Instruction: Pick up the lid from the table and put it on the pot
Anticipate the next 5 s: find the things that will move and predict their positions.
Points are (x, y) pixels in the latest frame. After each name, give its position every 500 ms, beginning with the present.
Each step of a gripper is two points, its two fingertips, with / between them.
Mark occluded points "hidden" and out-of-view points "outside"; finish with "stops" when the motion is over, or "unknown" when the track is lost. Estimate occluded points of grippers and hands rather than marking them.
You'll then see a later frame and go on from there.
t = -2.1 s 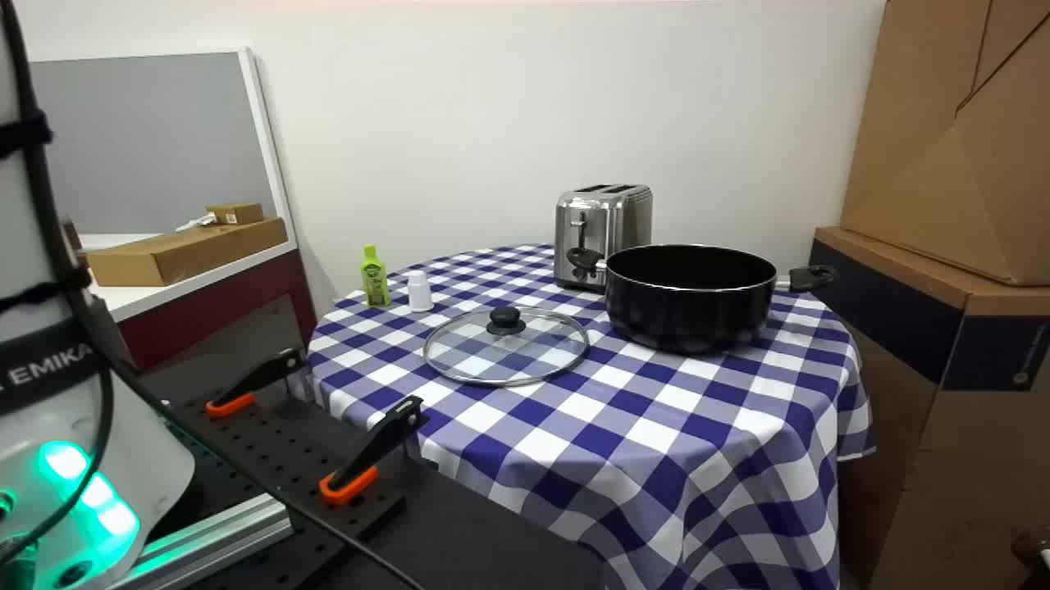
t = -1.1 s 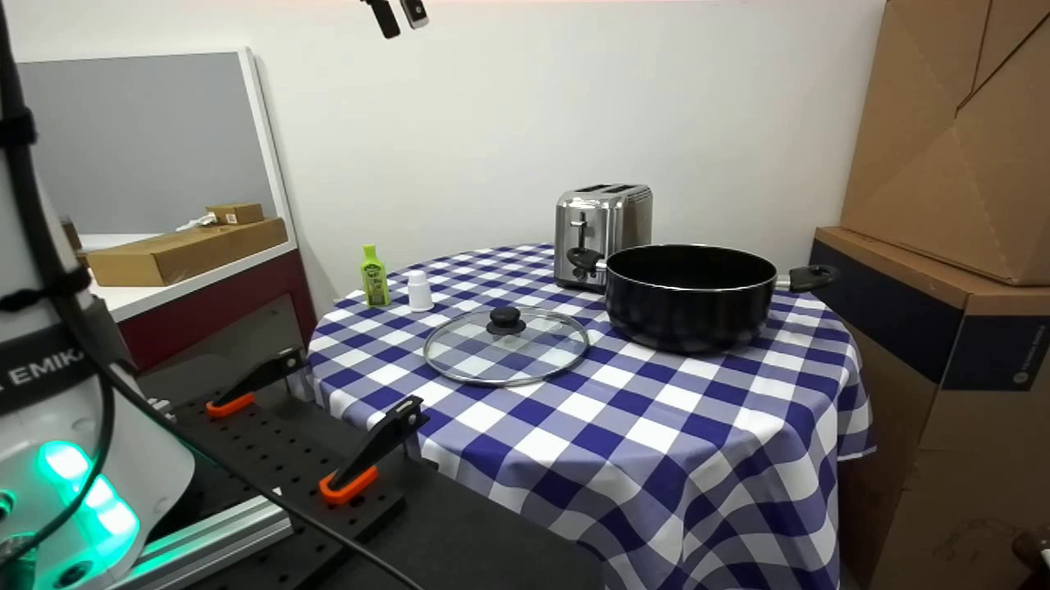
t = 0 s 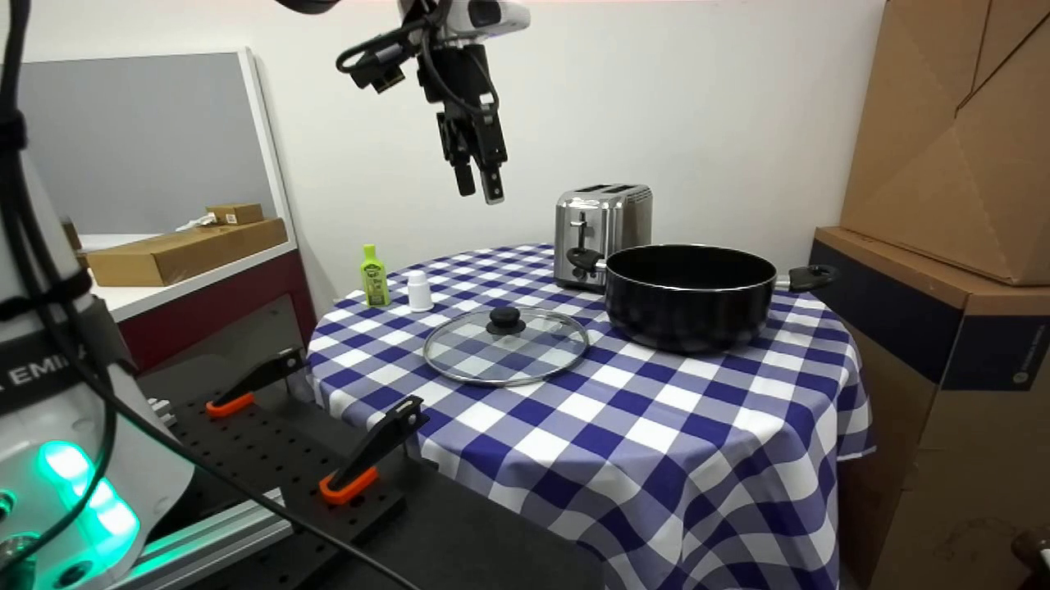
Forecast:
glass lid with black knob: (505, 346) (505, 346) (505, 346) (505, 346) (505, 346) (500, 334) (493, 319) (488, 243) (559, 143) (628, 133) (689, 156)
gripper: (498, 201)/(471, 194) (513, 256)/(482, 247) (531, 284)/(500, 274) (518, 301)/(491, 288) (522, 319)/(497, 306) (517, 324)/(502, 315) (511, 311)/(497, 303) (498, 227)/(482, 222) (567, 109)/(547, 108) (676, 88)/(650, 90) (714, 129)/(686, 130)

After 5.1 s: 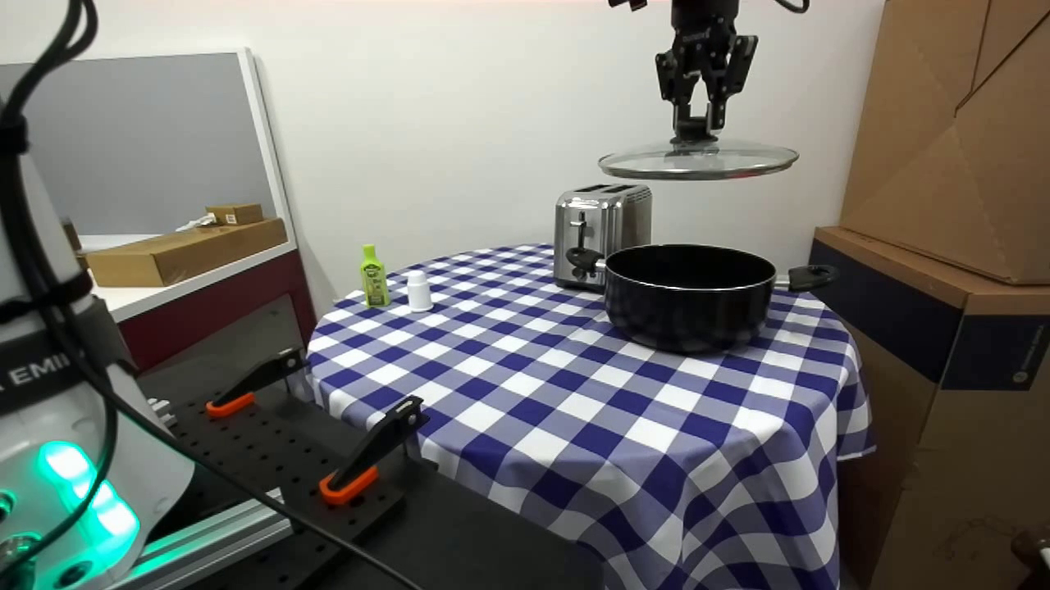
glass lid with black knob: (697, 159) (696, 208) (692, 227) (689, 243) (688, 254) (690, 260) stops
gripper: (714, 135)/(686, 136) (712, 187)/(685, 186) (710, 217)/(683, 214) (706, 226)/(679, 223) (705, 235)/(679, 232) (706, 240)/(680, 237) (706, 240)/(681, 237) (709, 241)/(679, 238) (722, 234)/(673, 229) (707, 243)/(681, 240) (707, 243)/(681, 240)

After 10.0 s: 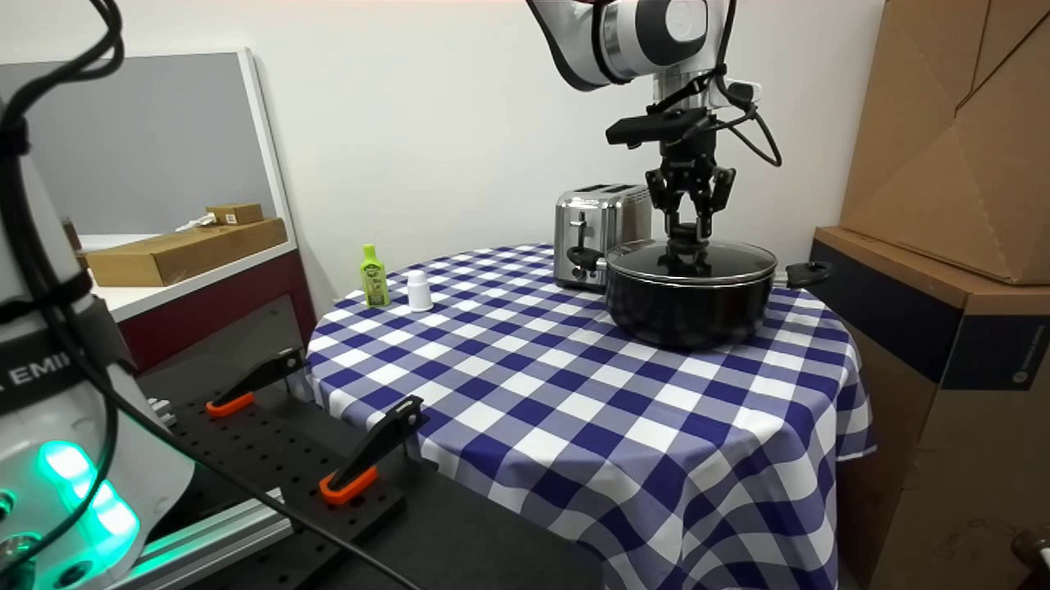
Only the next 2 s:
gripper: (701, 240)/(675, 237) (700, 242)/(674, 238) (697, 225)/(651, 219) (647, 134)/(596, 131) (614, 108)/(559, 108)

